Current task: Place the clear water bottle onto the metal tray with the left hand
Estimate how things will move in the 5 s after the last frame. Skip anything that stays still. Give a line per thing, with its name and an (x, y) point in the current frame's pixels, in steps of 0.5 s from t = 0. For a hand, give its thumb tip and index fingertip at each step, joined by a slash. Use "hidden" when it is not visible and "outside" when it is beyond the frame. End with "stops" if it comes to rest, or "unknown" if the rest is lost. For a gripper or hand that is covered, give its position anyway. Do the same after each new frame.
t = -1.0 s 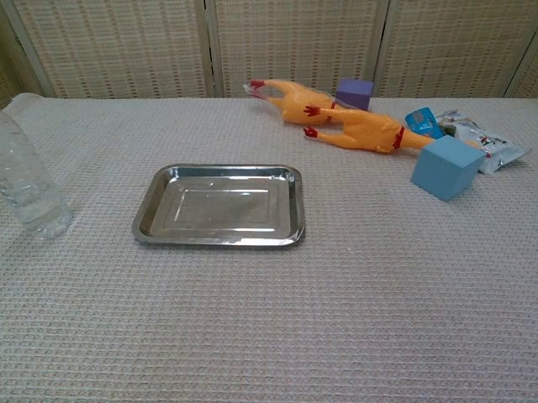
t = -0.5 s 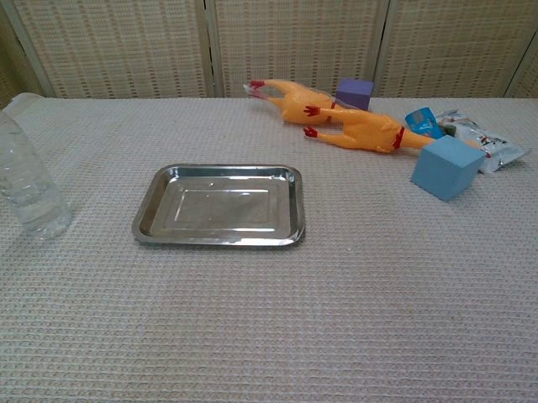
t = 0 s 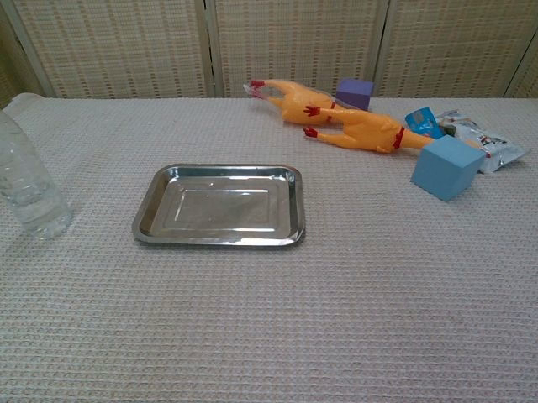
clear water bottle: (23, 174) (23, 174) (23, 174) (27, 169) (24, 170) (21, 168) hidden (10, 138) (21, 120) (25, 97) (51, 100)
left robot hand: outside outside outside (31, 186)/(19, 125) (26, 185)/(27, 139) (20, 177)/(24, 141) outside outside (5, 122)/(12, 74) (11, 104)/(19, 52) (45, 119)/(56, 66)

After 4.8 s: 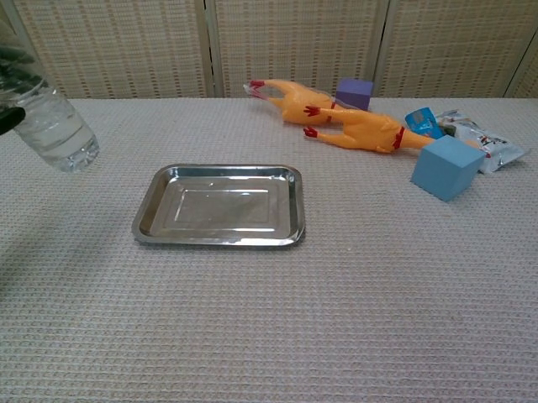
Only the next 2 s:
clear water bottle: (35, 99) (75, 101) (131, 117) (182, 143) (187, 148)
left robot hand: (24, 113)/(34, 59) (77, 128)/(89, 77) (139, 149)/(152, 103) (185, 171)/(195, 122) (188, 176)/(194, 115)

